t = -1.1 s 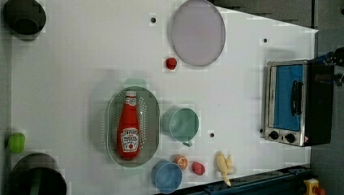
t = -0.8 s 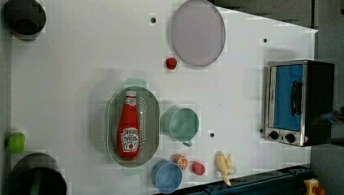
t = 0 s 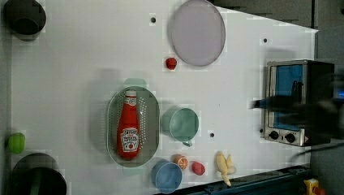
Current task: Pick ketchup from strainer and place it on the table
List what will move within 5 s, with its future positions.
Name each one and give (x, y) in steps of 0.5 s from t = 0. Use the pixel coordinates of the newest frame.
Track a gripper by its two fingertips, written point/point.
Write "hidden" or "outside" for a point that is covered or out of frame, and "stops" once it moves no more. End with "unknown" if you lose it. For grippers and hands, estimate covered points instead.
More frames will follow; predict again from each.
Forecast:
red ketchup bottle: (128, 127) (128, 127) (128, 127) (129, 127) (129, 128) (130, 127) (151, 126) (191, 102) (245, 79) (264, 90) (253, 96)
black robot gripper: (251, 105)/(266, 105) (168, 131)/(186, 131) (133, 134)/(153, 135) (126, 133)/(146, 134) (118, 133)/(139, 133) (119, 133)/(140, 133) (138, 132)/(159, 134) (176, 108)/(199, 112) (233, 82)/(253, 88) (254, 91)/(271, 97) (247, 95)/(263, 102)

